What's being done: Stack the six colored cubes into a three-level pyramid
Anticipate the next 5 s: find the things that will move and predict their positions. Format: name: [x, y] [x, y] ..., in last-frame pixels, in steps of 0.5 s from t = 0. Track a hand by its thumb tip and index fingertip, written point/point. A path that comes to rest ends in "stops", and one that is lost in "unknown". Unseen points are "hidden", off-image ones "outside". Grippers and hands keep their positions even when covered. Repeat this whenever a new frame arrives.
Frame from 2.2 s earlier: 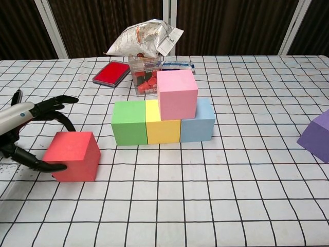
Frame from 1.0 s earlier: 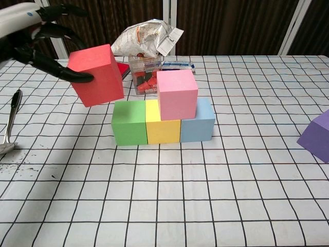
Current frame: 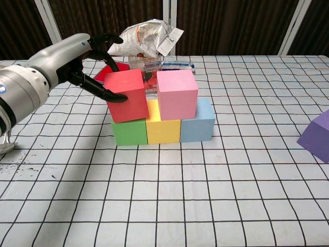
left hand: [127, 98]/[118, 73] [130, 101]/[123, 76] [133, 101]/[125, 76] [133, 99]/[126, 74] [131, 99]/[127, 73] [121, 96]/[121, 66] [106, 95]/[108, 57] outside outside outside outside
right hand: outside outside outside outside outside outside outside [229, 56]/[223, 18] [147, 91]/[138, 52] [135, 99]/[131, 66] [133, 96]/[136, 73]

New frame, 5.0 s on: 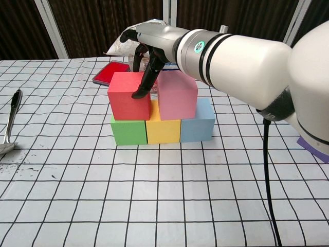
red cube: [130, 95] [131, 86] [135, 90] [138, 93] [139, 95] stops
right hand: [133, 96]/[136, 73] [135, 86]/[135, 63] [140, 91]/[140, 66] [143, 94]/[142, 69] [143, 95]/[142, 71] [144, 96]/[143, 72] stops

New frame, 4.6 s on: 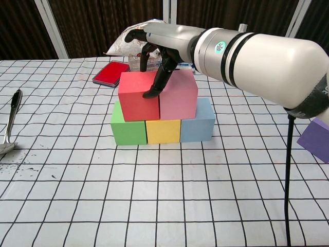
left hand: outside outside outside outside outside [45, 118]/[44, 68] [50, 122]/[49, 72] [48, 122]/[47, 72] [46, 123]/[45, 73] [46, 125]/[46, 75] [47, 124]/[48, 75]
right hand: [144, 96]/[143, 72] [145, 97]/[144, 73] [147, 99]/[141, 72] [140, 91]/[132, 52] [180, 35]/[177, 0] [267, 4]/[267, 0] outside outside outside [328, 146]/[328, 108] [328, 139]/[324, 112]

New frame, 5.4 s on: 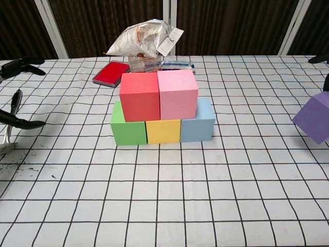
purple cube: [322, 117] [280, 48] [204, 30] [176, 48] [170, 57] [168, 62] stops
left hand: [45, 123]/[45, 74] [34, 122]/[33, 71] [23, 122]/[22, 68] [26, 124]/[27, 70] [27, 126]/[27, 72] [27, 126]/[28, 73] [28, 127]/[30, 74] [31, 129]/[34, 75] [31, 130]/[35, 77] stops
right hand: [328, 121]/[326, 93] [303, 51]/[290, 17] [219, 26]/[202, 3] [184, 43]/[166, 19] [177, 52]/[161, 27] [181, 45]/[161, 21] [189, 18]/[165, 1] [201, 38]/[168, 8] [189, 55]/[155, 26] [187, 58]/[153, 32] [180, 55]/[155, 36]

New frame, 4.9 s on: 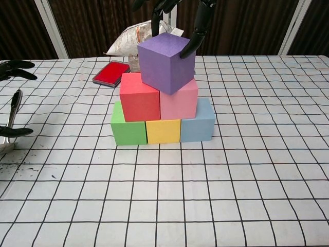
purple cube: [167, 62] [162, 55] [156, 33] [169, 42] [161, 51] [157, 58] [159, 62] stops
right hand: [181, 56]/[155, 37] [174, 48]/[155, 28] [167, 27]/[157, 1] [174, 39]/[168, 11] [164, 49]/[161, 22] [158, 56]/[157, 29] [160, 59]/[156, 34] [158, 53]/[148, 19] [182, 46]/[154, 8] [194, 54]/[159, 17] [186, 65]/[152, 33]

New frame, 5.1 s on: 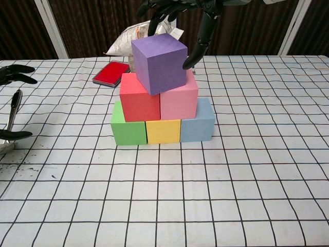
purple cube: [159, 63] [159, 63] [155, 53] [160, 27] [150, 50] [153, 57] [153, 59] [152, 61] stops
right hand: [184, 67]/[150, 37] [179, 65]/[156, 36] [170, 51]/[154, 24] [171, 27]/[167, 0] [159, 52]/[159, 23] [161, 60]/[162, 29] [161, 62]/[162, 31] [160, 62]/[161, 33] stops

